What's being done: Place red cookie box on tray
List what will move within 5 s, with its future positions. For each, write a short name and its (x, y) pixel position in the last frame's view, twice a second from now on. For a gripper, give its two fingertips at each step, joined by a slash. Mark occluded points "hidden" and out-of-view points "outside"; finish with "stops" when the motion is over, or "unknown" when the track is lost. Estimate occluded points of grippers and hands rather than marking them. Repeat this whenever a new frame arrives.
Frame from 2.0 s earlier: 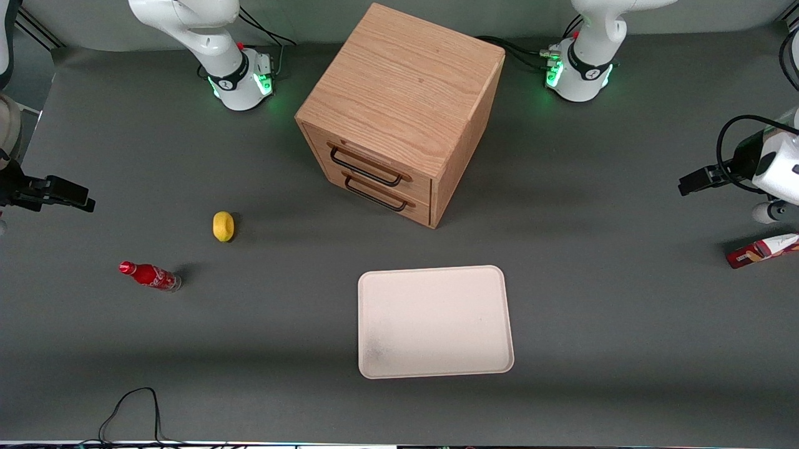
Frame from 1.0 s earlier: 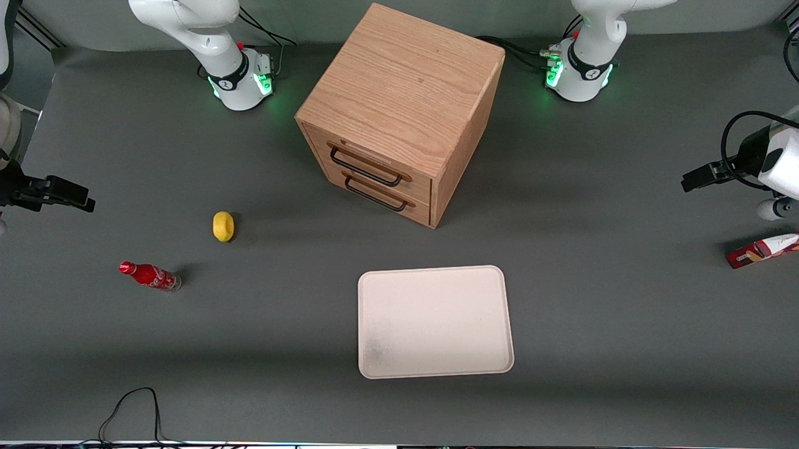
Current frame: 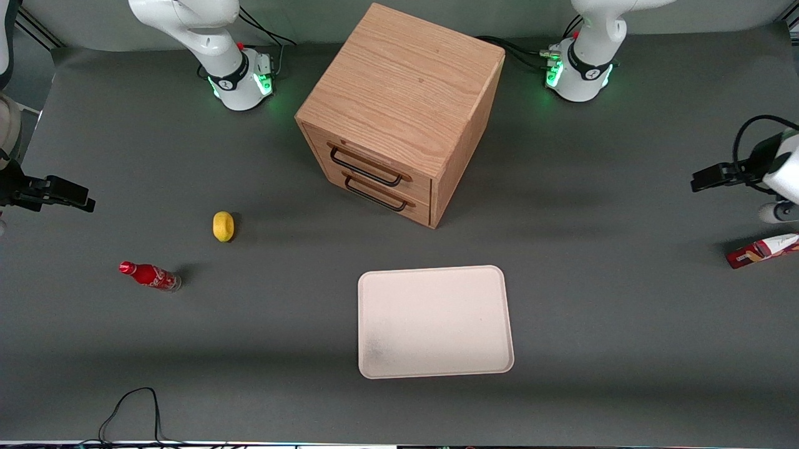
red cookie box: (764, 251) (764, 251) (764, 251) (764, 251) (764, 251) (764, 251) (764, 251) (764, 250) (764, 244) (775, 243) (795, 239)
gripper: (695, 187)/(744, 182) outside outside outside outside (798, 210)/outside (783, 215)/outside (782, 222)/(793, 245) (785, 235)/(786, 236) outside outside

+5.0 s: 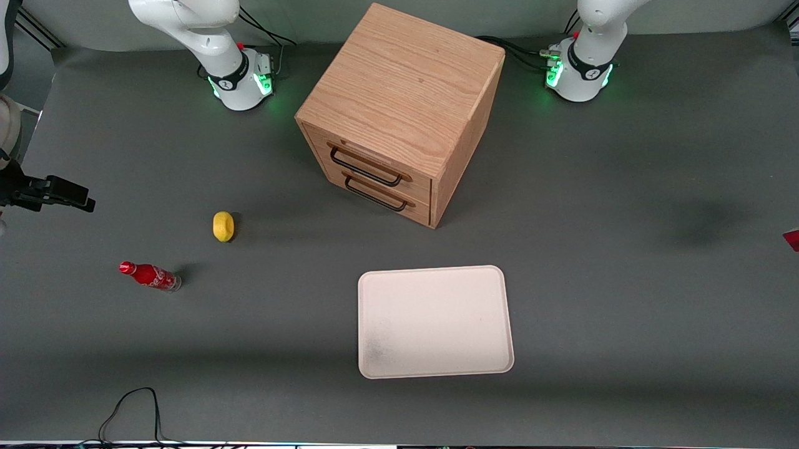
red cookie box: (797, 238) (797, 237) (748, 229) (614, 260) (520, 294) (510, 314) (500, 312) (494, 311) stops
gripper: outside outside (757, 221)/(759, 222) (596, 254)/(598, 254) (514, 290)/(515, 291) (502, 312)/(503, 312) (496, 307)/(497, 307) (486, 309)/(497, 309) (478, 311)/(514, 310) (550, 302)/(593, 296) (690, 250)/(741, 241)

